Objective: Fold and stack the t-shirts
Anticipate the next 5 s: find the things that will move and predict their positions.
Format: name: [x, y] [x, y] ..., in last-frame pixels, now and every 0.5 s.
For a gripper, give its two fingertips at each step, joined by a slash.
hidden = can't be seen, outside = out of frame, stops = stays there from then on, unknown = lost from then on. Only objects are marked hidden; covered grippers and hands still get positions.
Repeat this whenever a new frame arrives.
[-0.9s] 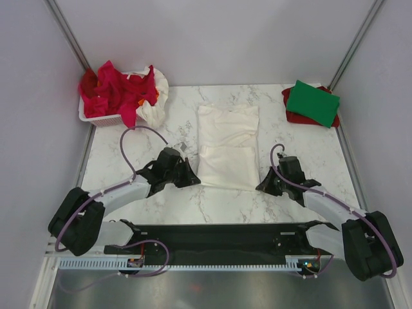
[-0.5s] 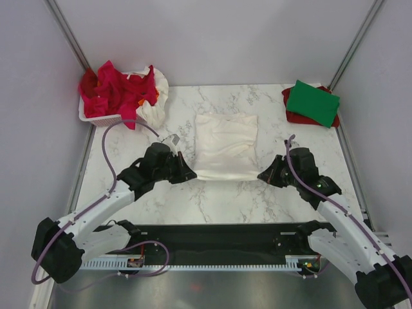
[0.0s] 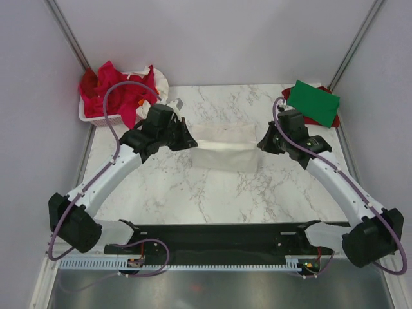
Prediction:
cream white t-shirt: [225, 147] [223, 137] [223, 139] [221, 140] [218, 140] [219, 138] [237, 110] [250, 99] [298, 95] [303, 101] [306, 106]
robot's left gripper: [196, 144]/[196, 144] [196, 110]/[203, 108] [192, 112]/[208, 107] [172, 134]/[191, 133] [155, 175]/[175, 174] [154, 171]/[173, 171] [151, 172]/[170, 172] [152, 173]/[171, 172] [154, 174]/[172, 173] stops
robot's right gripper: [259, 145]/[259, 145] [252, 117]/[257, 119] [254, 114]/[272, 121] [247, 136]/[261, 145] [237, 129]/[247, 136] [239, 138]/[239, 138] [248, 96]/[248, 96] [260, 84]/[260, 84] [312, 78]/[312, 78] [325, 93]/[330, 101] [334, 113]/[345, 127]

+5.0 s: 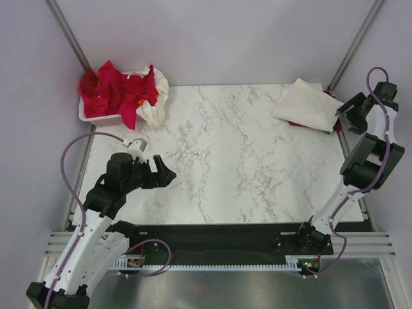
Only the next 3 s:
robot's left gripper: [156, 175]/[175, 174] [155, 174]/[174, 173] [156, 174]/[174, 173] [156, 174]/[174, 174] [156, 175]/[174, 173] [160, 164]/[177, 167] [156, 145]/[174, 147]
robot's right gripper: [340, 115]/[351, 129] [352, 105]/[352, 105] [325, 115]/[325, 115] [326, 132]/[326, 132] [347, 84]/[363, 99] [246, 135]/[263, 138] [244, 147]/[261, 146]

